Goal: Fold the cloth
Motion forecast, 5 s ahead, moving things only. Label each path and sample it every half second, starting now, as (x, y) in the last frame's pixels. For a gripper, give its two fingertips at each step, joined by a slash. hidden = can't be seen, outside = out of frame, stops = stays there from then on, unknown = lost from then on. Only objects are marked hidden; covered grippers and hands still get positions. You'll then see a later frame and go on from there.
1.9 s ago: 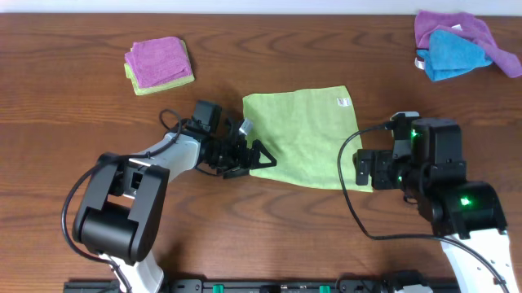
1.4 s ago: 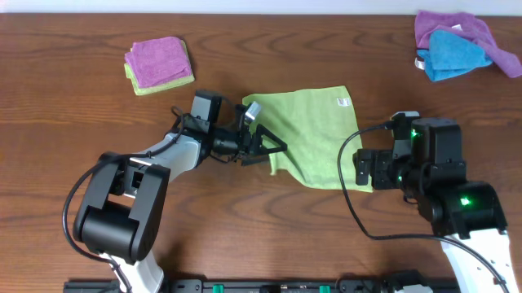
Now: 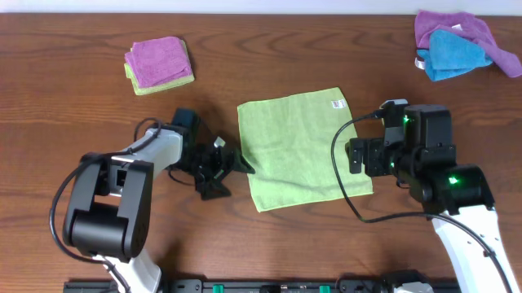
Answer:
green cloth with white tag: (303, 150) (303, 150) (303, 150) (303, 150) (303, 150) (303, 150) (303, 150) (303, 150) (302, 149) (297, 146) (293, 146)
robot's left gripper: (233, 193)/(255, 172) (229, 129)/(260, 125) (240, 128)/(241, 128) (242, 122)/(242, 122) (253, 124)/(253, 124) (254, 124)/(254, 124) (252, 113)/(253, 114) (256, 110)/(256, 110) (255, 112)/(255, 113) (250, 108)/(251, 108) (246, 104)/(246, 104)
robot's right gripper: (347, 147)/(389, 142) (347, 140)/(387, 134) (360, 120)/(360, 120) (359, 134)/(359, 134) (356, 168)/(356, 168) (357, 180)/(357, 180) (356, 185)/(356, 185) (355, 186)/(355, 186) (357, 183)/(357, 183) (354, 182)/(354, 182) (329, 186)/(329, 186)

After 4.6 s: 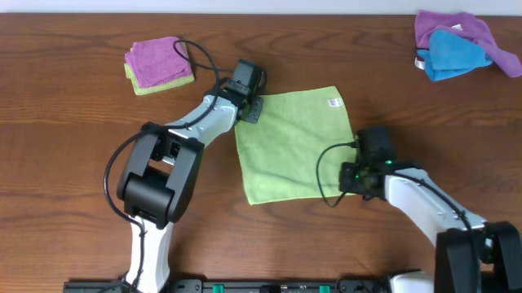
robot's left gripper: (248, 106)/(249, 106) (246, 104)/(246, 104) (245, 102)/(246, 102) (249, 79)/(249, 79) (226, 96)/(227, 96) (219, 182)/(221, 182) (228, 188)/(259, 188) (237, 190)/(265, 187) (223, 197)/(252, 188) (220, 184)/(244, 172) (222, 197)/(242, 182)
robot's right gripper: (349, 182)/(349, 182) (329, 186)/(329, 186) (327, 186)/(334, 187) (324, 152)/(347, 153) (369, 151)/(402, 156) (361, 183)/(392, 189) (338, 184)/(374, 191) (327, 182)/(360, 188) (332, 184)/(363, 192) (345, 169)/(370, 180) (349, 176)/(371, 190)

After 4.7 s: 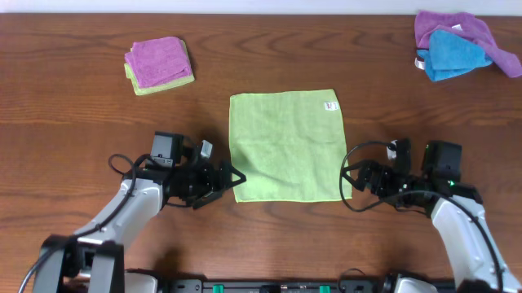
green cloth with white tag: (289, 146) (289, 146) (289, 146) (289, 146) (289, 146) (289, 146) (289, 146) (289, 145) (290, 134) (289, 123) (285, 117)
robot's left gripper: (224, 193)/(246, 179) (223, 190)/(242, 178) (232, 187)/(247, 174) (235, 186)/(249, 171) (242, 187)/(256, 172) (249, 193)/(264, 176) (250, 193)/(262, 179) (254, 186)/(255, 186) (257, 171)/(257, 171) (247, 133)/(248, 132) (235, 129)/(236, 128)
robot's right gripper: (343, 172)/(367, 183) (349, 176)/(369, 190) (344, 174)/(358, 186) (339, 173)/(347, 185) (333, 175)/(340, 185) (333, 175)/(340, 184) (334, 175)/(340, 183) (338, 183)/(338, 183) (340, 175)/(340, 175) (342, 140)/(342, 140) (338, 131)/(338, 131)

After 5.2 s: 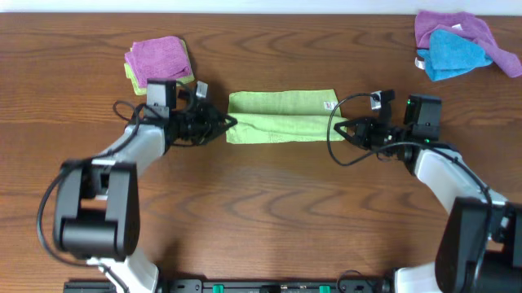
green cloth with white tag: (284, 116) (285, 114) (285, 112) (284, 107) (284, 111) (284, 111) (284, 111) (284, 110) (283, 105) stops
robot's left gripper: (236, 121)/(237, 120) (239, 104)/(240, 104) (238, 101)/(238, 100) (235, 99)/(236, 98) (236, 113)/(237, 112) (235, 112)/(235, 112) (238, 118)/(238, 118) (238, 112)/(238, 111) (236, 94)/(237, 94) (236, 98)/(236, 98) (235, 101)/(236, 100)
robot's right gripper: (336, 125)/(336, 125) (336, 112)/(336, 112) (332, 101)/(332, 101) (331, 107)/(331, 107) (332, 114)/(332, 114) (333, 113)/(333, 113) (331, 118)/(331, 118) (330, 113)/(330, 113) (332, 97)/(332, 97) (330, 96)/(330, 96) (329, 84)/(329, 84)

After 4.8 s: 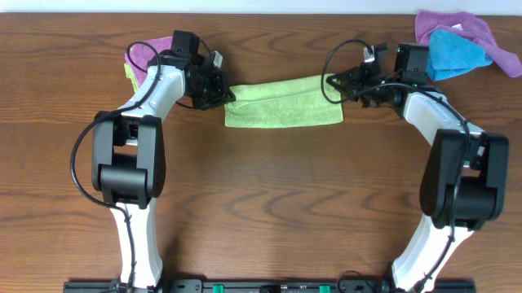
green cloth with white tag: (286, 103) (285, 107) (285, 108) (286, 108) (287, 108) (287, 108) (292, 108) (303, 109) (311, 109) stops
robot's left gripper: (235, 100)/(236, 100) (235, 101)/(235, 101) (237, 99)/(238, 99) (235, 95)/(236, 95) (240, 106)/(241, 106) (240, 106)/(241, 106) (226, 101)/(252, 93) (225, 75)/(252, 67) (242, 74)/(270, 67) (265, 83)/(265, 83) (269, 92)/(269, 92)
robot's right gripper: (328, 80)/(328, 80) (331, 104)/(331, 104) (335, 104)/(335, 104) (333, 101)/(333, 101) (337, 106)/(337, 106) (334, 112)/(334, 112) (322, 95)/(341, 113) (342, 79)/(363, 99) (344, 86)/(366, 108) (381, 96)/(381, 96) (413, 123)/(413, 123)

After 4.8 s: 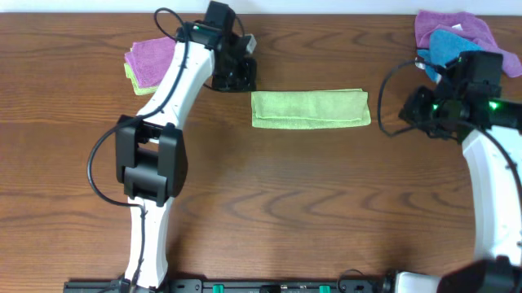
robot's left gripper: (256, 91)/(256, 91) (271, 86)/(271, 87) (263, 98)/(263, 98) (268, 105)/(269, 105) (270, 106)/(271, 106) (268, 110)/(269, 110) stops
robot's right gripper: (406, 113)/(406, 113) (409, 134)/(409, 134) (404, 137)/(404, 137) (405, 135)/(405, 135) (395, 122)/(398, 123) (376, 98)/(402, 111) (363, 102)/(383, 117) (353, 96)/(368, 112) (342, 100)/(354, 115) (346, 114)/(346, 114) (349, 98)/(349, 98)

